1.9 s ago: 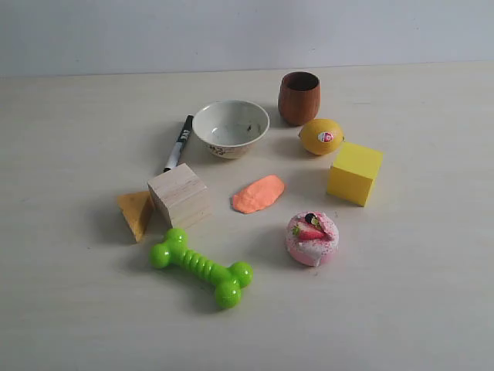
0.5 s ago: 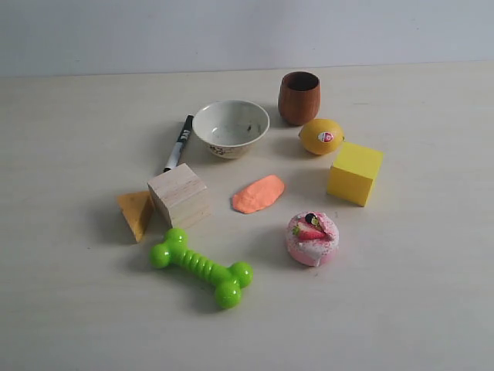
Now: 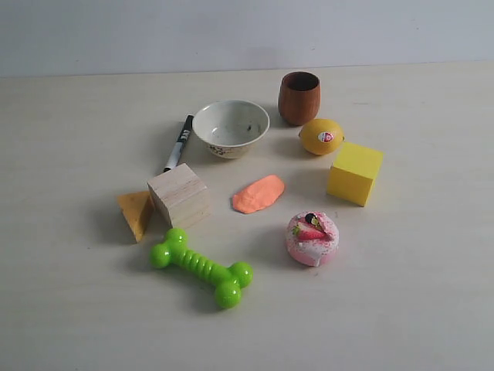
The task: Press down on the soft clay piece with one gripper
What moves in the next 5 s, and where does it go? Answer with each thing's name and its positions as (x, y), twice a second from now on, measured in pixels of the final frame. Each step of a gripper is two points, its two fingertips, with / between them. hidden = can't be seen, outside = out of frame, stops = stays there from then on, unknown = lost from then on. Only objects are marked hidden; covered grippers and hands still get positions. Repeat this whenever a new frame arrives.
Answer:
black robot gripper: outside outside outside (299, 100)/(304, 100) (275, 125)/(280, 125) (262, 156)/(267, 156) (265, 179)/(269, 179) (263, 181)/(267, 180) (260, 179)/(265, 178) (259, 177)/(263, 176) (259, 184)/(264, 183)

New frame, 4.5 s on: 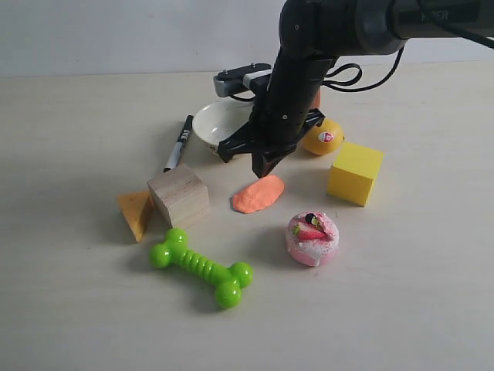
black robot gripper: (259, 177)/(263, 176) (259, 184)/(264, 183) (260, 191)/(264, 190) (260, 195)/(265, 194) (257, 197)/(265, 195) (253, 198)/(266, 195) (250, 199)/(266, 195) (252, 200)/(266, 196) (256, 199)/(267, 195) (262, 143)/(270, 141) (283, 66)/(288, 66)

